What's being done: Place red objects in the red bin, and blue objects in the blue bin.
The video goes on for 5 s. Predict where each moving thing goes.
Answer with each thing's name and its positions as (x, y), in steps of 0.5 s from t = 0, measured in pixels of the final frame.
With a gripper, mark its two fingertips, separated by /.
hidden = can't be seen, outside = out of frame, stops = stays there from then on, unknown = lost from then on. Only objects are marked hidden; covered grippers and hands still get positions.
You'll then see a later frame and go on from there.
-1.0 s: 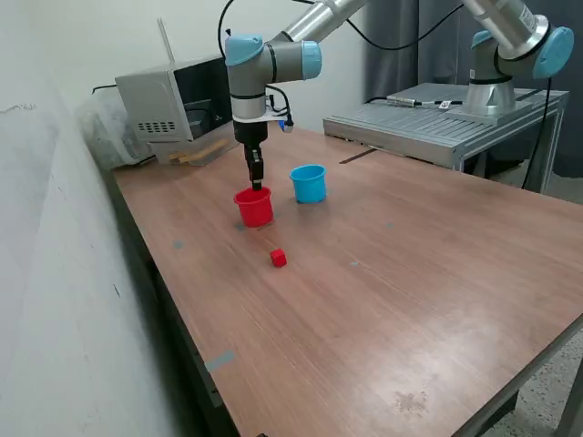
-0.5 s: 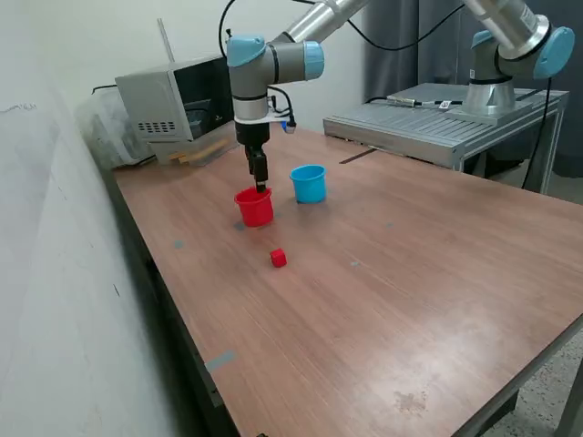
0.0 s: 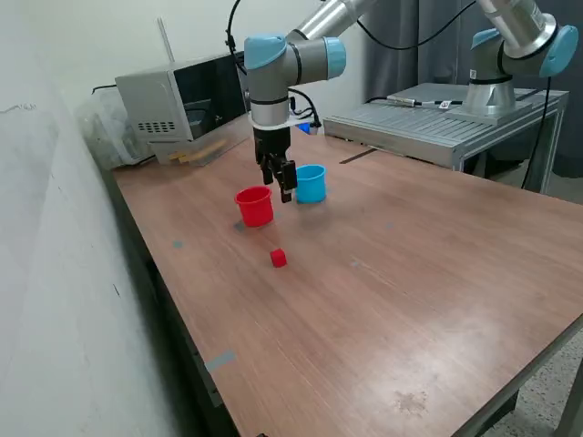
gripper: (269, 185)/(286, 202) (294, 198)/(319, 211) (311, 207)/(339, 219) (305, 218)/(332, 231) (289, 223)/(315, 237) (287, 235)/(311, 250) (284, 247)/(309, 263) (276, 247)/(300, 264) (269, 244)/(292, 262) (278, 259)/(278, 259) (276, 259)/(276, 259)

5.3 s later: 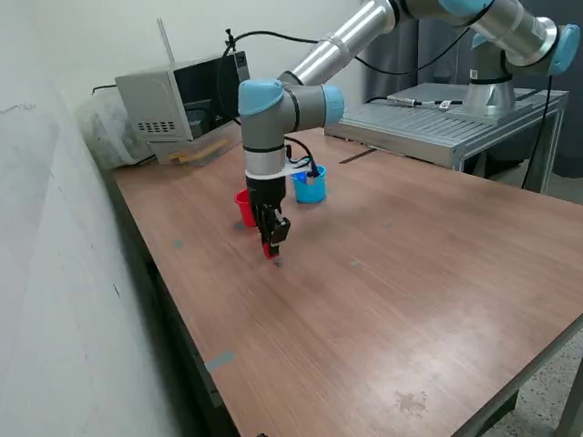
small red cube: (271, 250) (262, 201) (248, 167) (244, 163) (254, 177) (258, 184) hidden hidden hidden hidden hidden
gripper: (271, 250)/(271, 250) (263, 202)/(263, 202) (248, 165)/(248, 165) (241, 163)/(241, 163) (254, 179)/(254, 179) (257, 186)/(257, 186) (251, 173)/(263, 187) (271, 146)/(288, 157) (307, 81)/(332, 87) (337, 25)/(365, 26) (356, 2)/(385, 2)

